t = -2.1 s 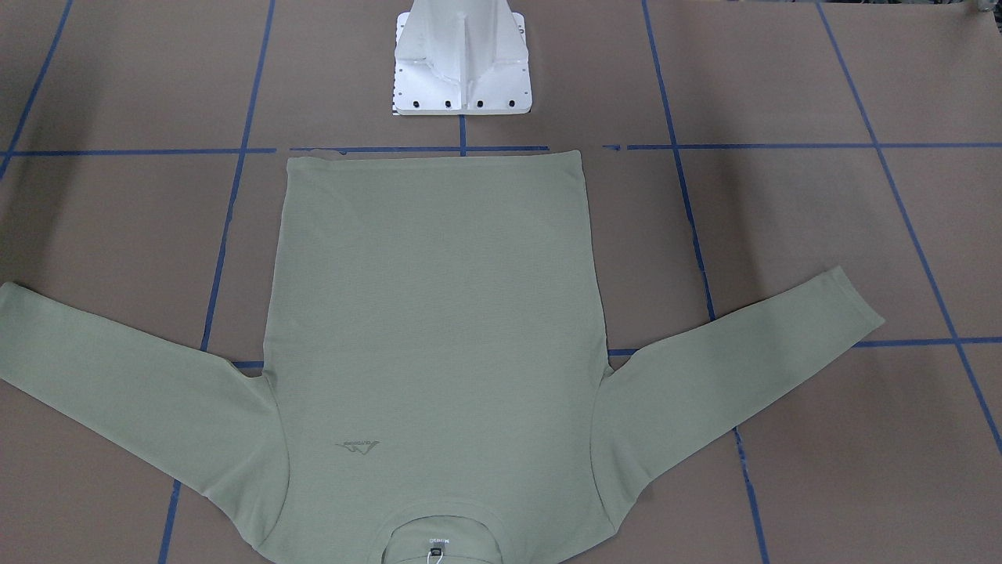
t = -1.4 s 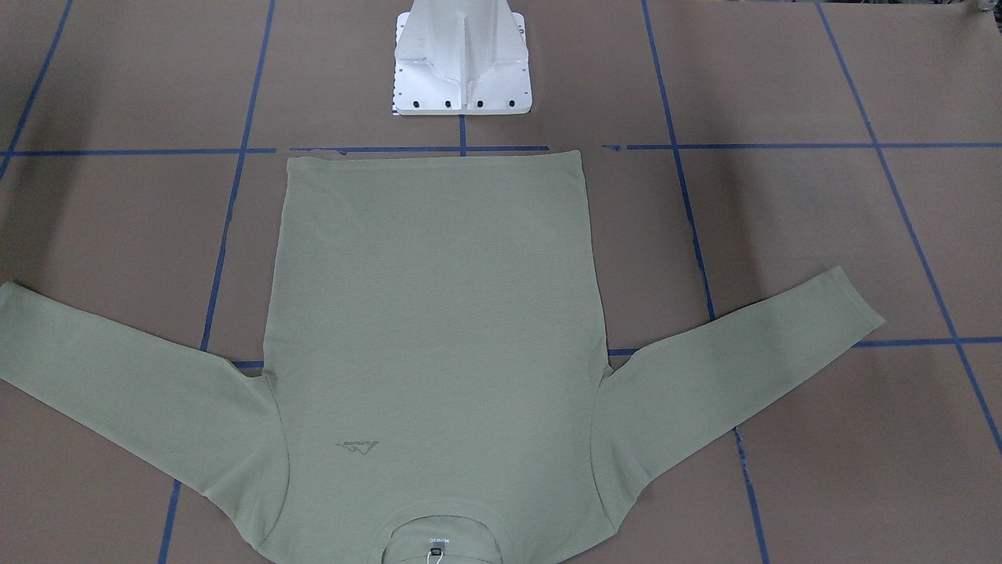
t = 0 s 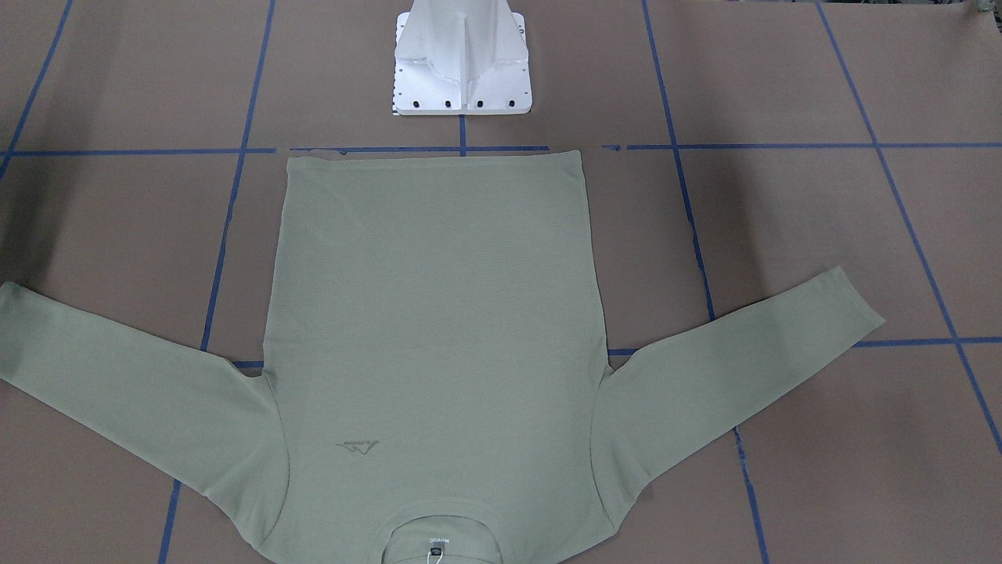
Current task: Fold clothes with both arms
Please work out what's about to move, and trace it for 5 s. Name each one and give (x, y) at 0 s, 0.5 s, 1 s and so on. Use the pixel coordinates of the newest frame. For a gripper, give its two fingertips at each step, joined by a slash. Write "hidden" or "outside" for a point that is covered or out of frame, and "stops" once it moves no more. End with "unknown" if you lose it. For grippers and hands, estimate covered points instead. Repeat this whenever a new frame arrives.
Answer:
green long-sleeved shirt: (434, 378) (434, 378) (434, 378) (434, 378) (434, 378) (434, 378) (434, 378) (435, 378) (448, 379) (458, 378) (467, 377)
robot's right gripper: outside (4, 304)/outside (6, 301)/outside (16, 302)/outside (17, 302)/outside (13, 306)/outside outside (9, 333)/(7, 334) (81, 381)/(80, 381) (280, 403)/(278, 404) (475, 399)/(473, 399)

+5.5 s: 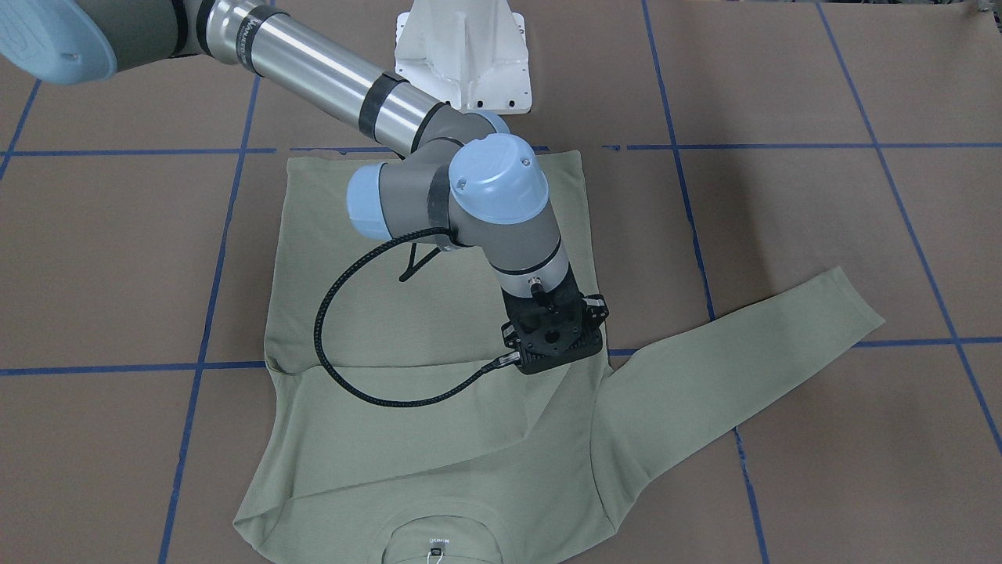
robot's left gripper: outside outside outside outside (937, 284)/(888, 283) (885, 285)/(844, 292) (882, 293)/(841, 303) (881, 295)/(839, 305) (878, 295)/(839, 305) (873, 298)/(840, 306) (867, 299)/(840, 306)
robot's right gripper: (561, 364)/(560, 365) (589, 347)/(587, 348) (629, 318)/(597, 332) (623, 314)/(562, 333) (501, 334)/(436, 340) (296, 346)/(224, 354) (182, 332)/(108, 344) (156, 325)/(82, 338) stops

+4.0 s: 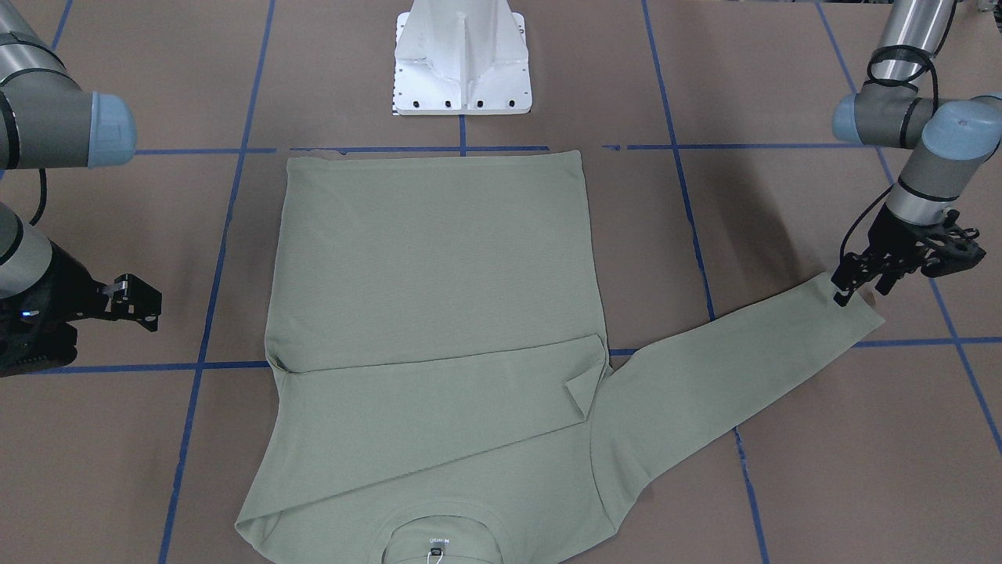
green long-sleeved shirt: (476, 376) (476, 376) (476, 376) (475, 376) (474, 376) (468, 375) (455, 374) (445, 373) (439, 373) stops
robot's left gripper: (878, 295)/(839, 305) (873, 298)/(840, 306) (867, 299)/(840, 306) (852, 304)/(851, 304) (844, 298)/(843, 298) (786, 303)/(785, 303) (678, 339)/(677, 340) (462, 340)/(460, 341) (354, 323)/(352, 323) (330, 310)/(328, 310) (320, 299)/(287, 304)
robot's right gripper: (153, 325)/(78, 338) (151, 326)/(76, 339) (151, 324)/(76, 337) (150, 323)/(76, 337) (143, 324)/(69, 336) (100, 302)/(26, 314) (66, 281)/outside stops

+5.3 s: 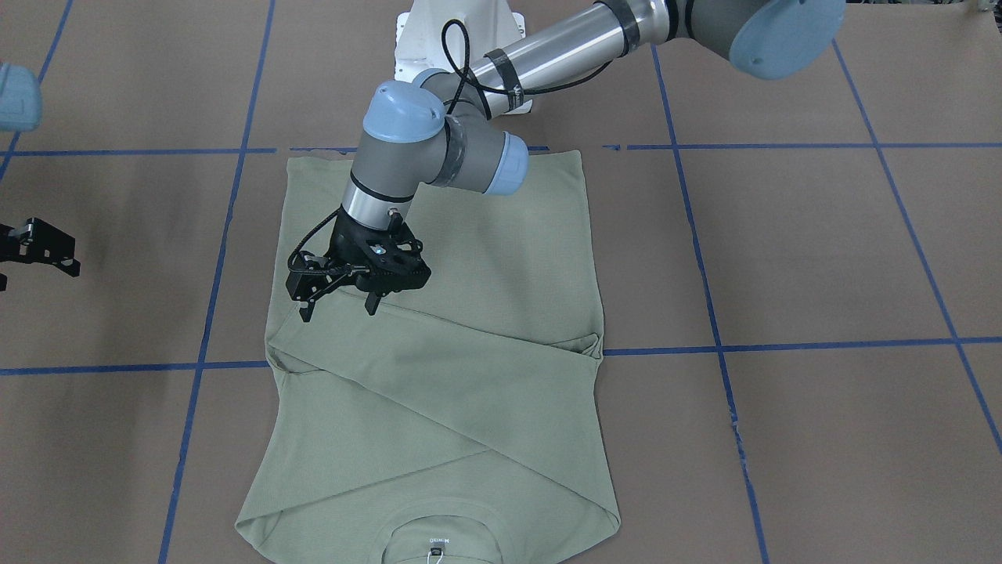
robot's left gripper: (362, 313)/(306, 317) (438, 308)/(380, 312) (544, 254)/(486, 249) (596, 215)/(539, 208) (599, 209)/(541, 201) (599, 208)/(541, 200) (600, 209)/(542, 201) (600, 210)/(542, 203) (598, 189)/(547, 188) (591, 159)/(546, 165) (589, 153)/(549, 161)
robot's right gripper: (75, 272)/(8, 285) (113, 265)/(50, 276) (211, 236)/(155, 244) (287, 196)/(236, 200) (313, 175)/(264, 180) (314, 172)/(269, 177) (303, 172)/(289, 174) (298, 170)/(297, 170) (302, 159)/(301, 159) stops

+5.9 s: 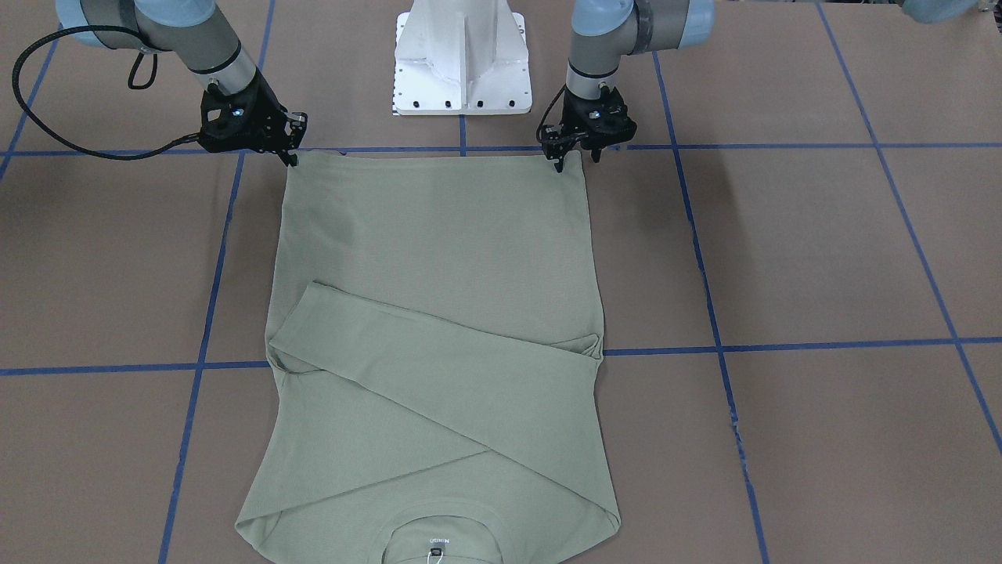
green long-sleeved shirt: (435, 370) (435, 370) (435, 370) (435, 338) (434, 280) (434, 221) (435, 234) (437, 265) (441, 291) stops
robot's left gripper: (593, 162)/(558, 170) (583, 165)/(566, 169) (575, 161)/(573, 161) (573, 152)/(571, 152) (571, 117)/(569, 117) (565, 25)/(564, 25) (566, 33)/(564, 33) (608, 122)/(605, 122) (619, 217)/(617, 218) (620, 300)/(618, 301) (632, 325)/(630, 325)
robot's right gripper: (296, 163)/(294, 163) (293, 164)/(292, 164) (292, 165)/(291, 165) (291, 164)/(289, 164) (280, 127)/(278, 128) (258, 49)/(256, 50) (256, 51)/(254, 51) (272, 124)/(270, 124) (284, 248)/(283, 248) (281, 336)/(279, 336) (264, 356)/(262, 356)

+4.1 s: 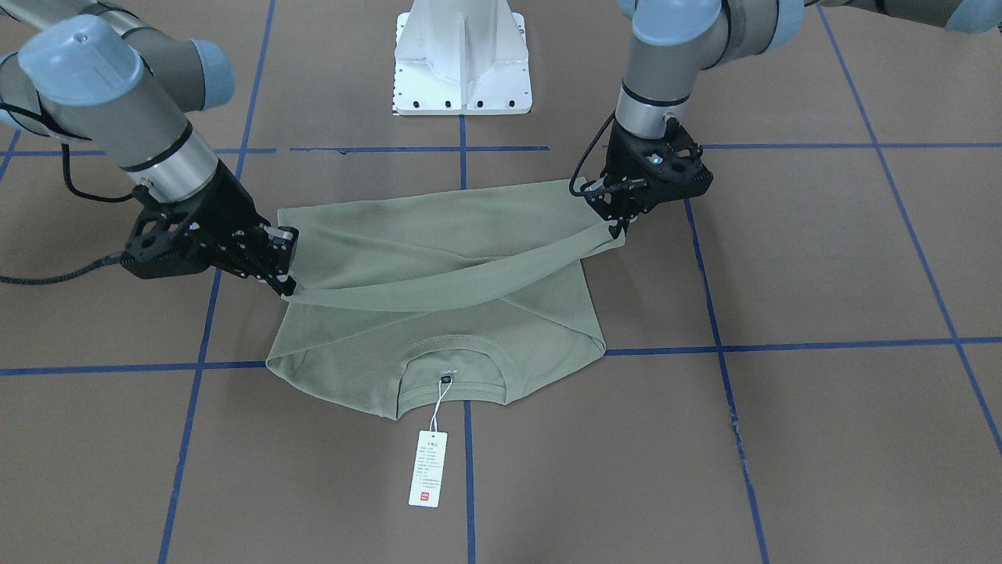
green long-sleeved shirt: (441, 296) (442, 297) (443, 298) (443, 299) (443, 299) (443, 299) (443, 299) (443, 299) (443, 299) (420, 272) (390, 236)
robot's left gripper: (617, 236)/(615, 237) (624, 311)/(622, 312) (631, 326)/(629, 326) (618, 331)/(616, 331) (627, 328)/(599, 334) (632, 311)/(576, 322) (630, 301)/(573, 311) stops
robot's right gripper: (288, 275)/(286, 275) (274, 345)/(272, 345) (265, 357)/(263, 357) (273, 363)/(271, 363) (281, 366)/(260, 366) (278, 298)/(225, 300) (291, 235)/(240, 241) (304, 234)/(261, 239) (289, 235)/(287, 235) (280, 207)/(279, 207) (270, 123)/(269, 123)

